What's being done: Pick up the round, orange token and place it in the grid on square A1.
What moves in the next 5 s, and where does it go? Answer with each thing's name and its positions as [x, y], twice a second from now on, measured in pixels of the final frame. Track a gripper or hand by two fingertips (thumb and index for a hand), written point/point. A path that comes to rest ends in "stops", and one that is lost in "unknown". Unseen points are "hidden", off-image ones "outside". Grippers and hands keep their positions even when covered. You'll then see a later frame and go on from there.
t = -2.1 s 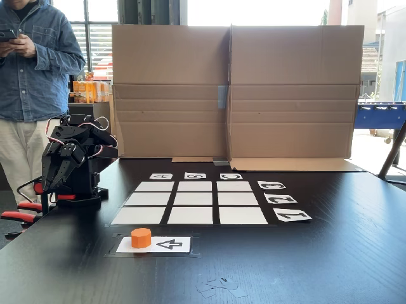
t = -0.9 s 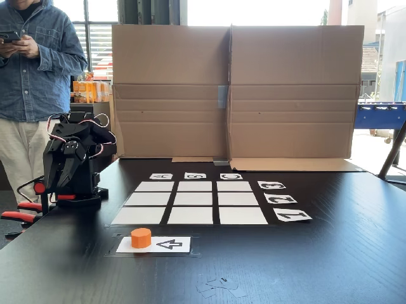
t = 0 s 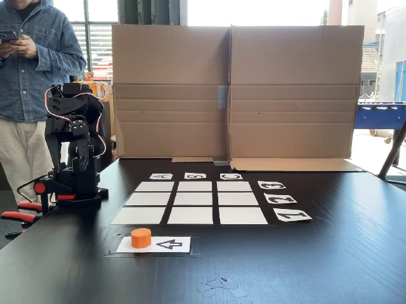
orange token: [141, 238] [141, 238] [141, 238] [141, 238] [141, 238] [141, 238] [141, 238] [141, 238] [140, 238] [140, 238] [133, 223]
dark smartphone: [7, 36] [5, 35] [5, 36] [6, 36] [9, 36] [10, 36] [10, 36] [8, 35] [6, 44] [5, 57] hidden
black robot gripper: [57, 173]/[82, 171] [70, 181]/[107, 176] [87, 194]/[124, 187] [107, 208]/[150, 195] [115, 232]/[157, 219] [119, 239]/[161, 224] [123, 242]/[165, 225] [124, 246]/[166, 229] [124, 247]/[161, 234] [124, 249]/[153, 240] [121, 232]/[147, 226]
hand on the left: [1, 41]/[13, 46] [0, 42]/[11, 46] [0, 42]/[11, 46] [1, 39]/[13, 46] [3, 40]/[15, 46] [4, 40]/[16, 46] [4, 40]/[16, 46] [4, 40]/[15, 46] [7, 50]/[15, 54] [11, 63]/[16, 67] outside
hand on the right: [19, 37]/[10, 42] [17, 36]/[8, 41] [17, 37]/[8, 42] [18, 37]/[10, 41] [20, 36]/[13, 42] [22, 36]/[14, 42] [22, 37]/[14, 42] [20, 36]/[12, 41] [15, 24]/[9, 29] [10, 3]/[6, 6] [6, 9]/[3, 11]

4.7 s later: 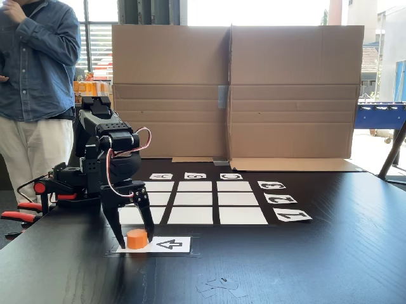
orange token: [137, 239] [131, 212] [125, 185] [119, 158] [117, 158] [118, 175] [124, 191] [129, 203] [131, 206] [134, 209] [135, 211]
black robot gripper: [124, 249]/[150, 242] [119, 221]/[144, 216] [114, 194]/[138, 189] [108, 166]/[132, 163] [108, 165]/[129, 162] [110, 182]/[129, 177] [115, 198]/[134, 193] [121, 210]/[139, 205] [124, 213]/[142, 208] [127, 216]/[145, 210] [127, 216]/[150, 208]
hand on the right: [7, 1]/[3, 3] [5, 14]/[2, 17] [3, 28]/[1, 32] [1, 41]/[0, 46] [1, 38]/[0, 43] stops

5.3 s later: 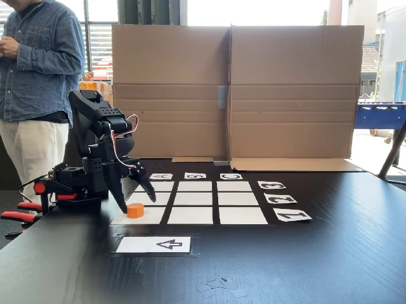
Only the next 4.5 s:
black robot gripper: [126, 213]/[154, 202] [111, 193]/[147, 184] [81, 149]/[118, 145] [59, 134]/[90, 135] [48, 159]/[66, 161] [44, 181]/[58, 181] [43, 186]/[55, 186] stops

